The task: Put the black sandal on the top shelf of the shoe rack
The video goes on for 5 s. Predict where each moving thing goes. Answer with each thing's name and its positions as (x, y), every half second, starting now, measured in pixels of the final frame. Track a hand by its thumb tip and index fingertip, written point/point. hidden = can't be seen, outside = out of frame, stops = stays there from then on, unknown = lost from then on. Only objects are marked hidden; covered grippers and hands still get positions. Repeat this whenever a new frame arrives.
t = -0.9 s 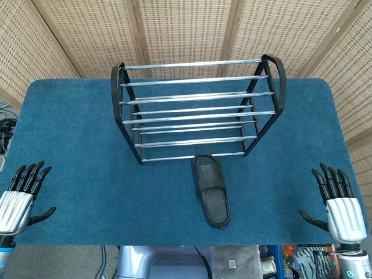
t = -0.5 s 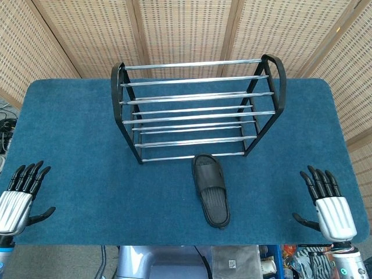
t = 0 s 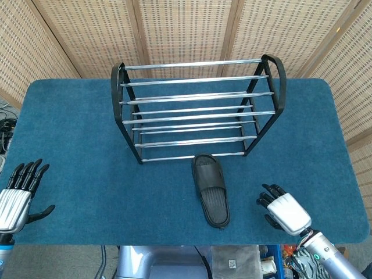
black sandal: (211, 191) (211, 191) (208, 190) (200, 192) (198, 191) (196, 191) (196, 191) (198, 191) (204, 193) (218, 190) (223, 187)
left robot hand: (55, 206)/(49, 165) (54, 205)/(49, 164) (53, 205)/(47, 164) (52, 204)/(45, 163) (52, 203)/(45, 162) (51, 202)/(44, 160) (51, 201)/(45, 159) (52, 201)/(45, 159) (53, 201)/(47, 159) stops
right robot hand: (266, 216)/(257, 202) (248, 220)/(240, 209) (229, 220)/(224, 211) (206, 223)/(200, 215) (193, 222)/(180, 212) (186, 219)/(167, 209) (185, 216)/(169, 207) (186, 214)/(176, 207) (192, 215)/(183, 210) (206, 218)/(197, 212) (212, 219)/(202, 213)

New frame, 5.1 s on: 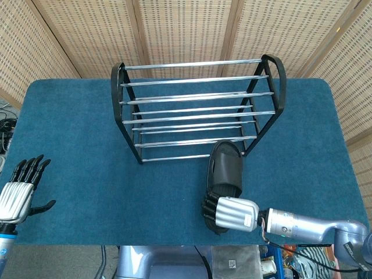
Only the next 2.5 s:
black sandal: (224, 186) (215, 148) (216, 120) (213, 116) stops
right robot hand: (213, 219)/(203, 213) (201, 180)/(191, 175) (198, 151)/(189, 145) (195, 146)/(185, 134) (198, 153)/(185, 142) (227, 163)/(212, 153)

